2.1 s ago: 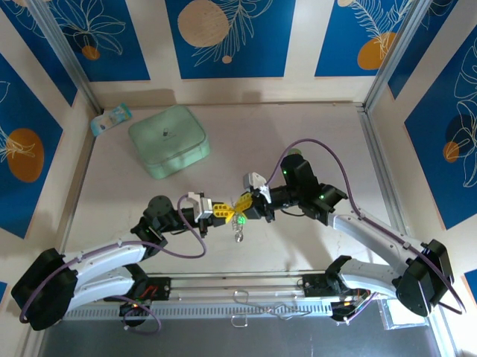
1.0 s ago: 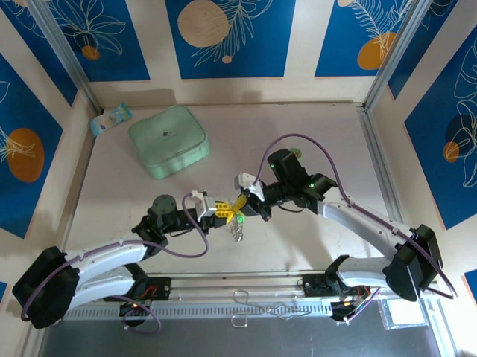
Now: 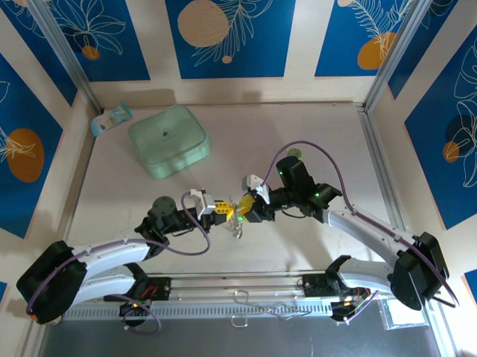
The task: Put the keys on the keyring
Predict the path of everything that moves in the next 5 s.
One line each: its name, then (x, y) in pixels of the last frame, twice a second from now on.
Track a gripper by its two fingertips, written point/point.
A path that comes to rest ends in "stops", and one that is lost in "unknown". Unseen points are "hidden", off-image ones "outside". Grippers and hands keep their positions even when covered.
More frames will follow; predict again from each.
robot's right gripper: (239, 214)/(240, 206) (241, 212)/(242, 205) (249, 206)/(251, 197) (246, 220)/(247, 209) (242, 222)/(242, 212) (242, 217)/(242, 216) (244, 222)/(243, 214) (254, 210)/(255, 200) (251, 205)/(252, 196) (243, 212)/(244, 203) (236, 213)/(236, 207)

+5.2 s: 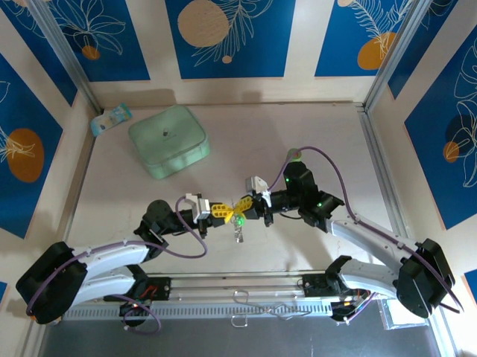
robot's right gripper: (235, 210)/(235, 209) (237, 205)/(237, 205) (239, 207)/(239, 207) (237, 210)/(237, 210) (234, 213)/(234, 212) (240, 211)/(240, 202) (241, 220)/(242, 210) (241, 214)/(242, 213) (240, 221)/(240, 216) (247, 209)/(248, 200) (238, 213)/(238, 204)

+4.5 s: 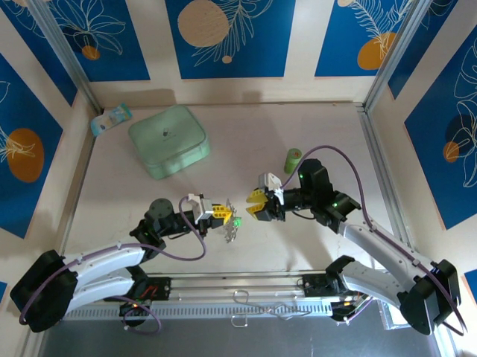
robot's right gripper: (247, 209)/(248, 200) (238, 213)/(238, 204) (234, 211)/(234, 209) (235, 211)/(235, 210) (234, 215)/(234, 212) (239, 214)/(239, 206) (236, 211)/(236, 209) (237, 213)/(237, 212) (235, 216)/(235, 215) (238, 217)/(238, 209) (242, 221)/(244, 210)

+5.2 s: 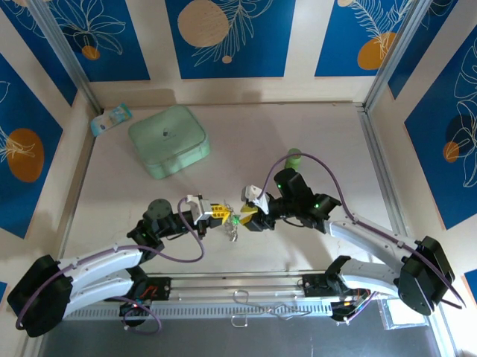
robot's right gripper: (241, 222)/(242, 211) (238, 217)/(238, 217) (239, 222)/(239, 214) (237, 216)/(237, 209) (234, 214)/(234, 214) (235, 214)/(235, 214) (240, 215)/(239, 208) (237, 215)/(238, 209) (235, 214)/(235, 212) (236, 214)/(236, 214) (234, 217)/(234, 217)

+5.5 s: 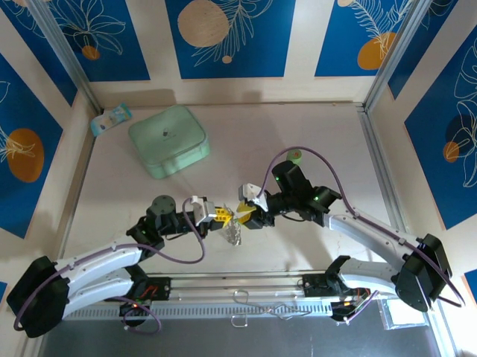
robot's right gripper: (239, 221)/(239, 211) (240, 221)/(240, 216) (238, 224)/(238, 220) (246, 215)/(247, 204) (238, 218)/(238, 209) (234, 215)/(234, 214) (236, 215)/(236, 214) (234, 218)/(234, 215) (242, 224)/(242, 214) (239, 221)/(239, 221) (238, 225)/(238, 216)

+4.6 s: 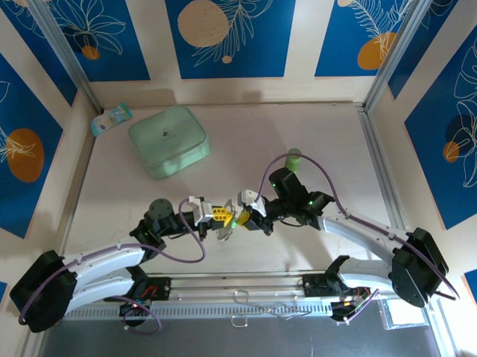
metal keyring disc: (226, 221) (236, 225) (229, 223) (225, 225) (204, 228) (184, 230) (200, 227) (208, 225) stops
key with green tag: (236, 221) (238, 219) (237, 218) (233, 212) (216, 212) (199, 213) (229, 215) (239, 216) stops
key with green tag: (233, 225) (239, 223) (236, 221) (233, 216) hidden hidden hidden (214, 214) stops
robot's left gripper: (232, 215)/(232, 215) (232, 214)/(232, 214) (231, 215)/(231, 215) (231, 216)/(231, 216) (199, 185)/(213, 202) (136, 177)/(160, 179) (147, 178)/(172, 181) (141, 179)/(171, 180) (129, 177)/(158, 175) (138, 176)/(165, 177) (140, 170)/(166, 170)
robot's right gripper: (239, 223)/(239, 222) (237, 225)/(237, 216) (239, 219)/(239, 218) (238, 212)/(238, 211) (231, 210)/(231, 209) (193, 213)/(193, 212) (232, 218)/(232, 211) (258, 185)/(265, 176) (298, 171)/(309, 168) (302, 170)/(312, 168) (304, 165)/(315, 164)

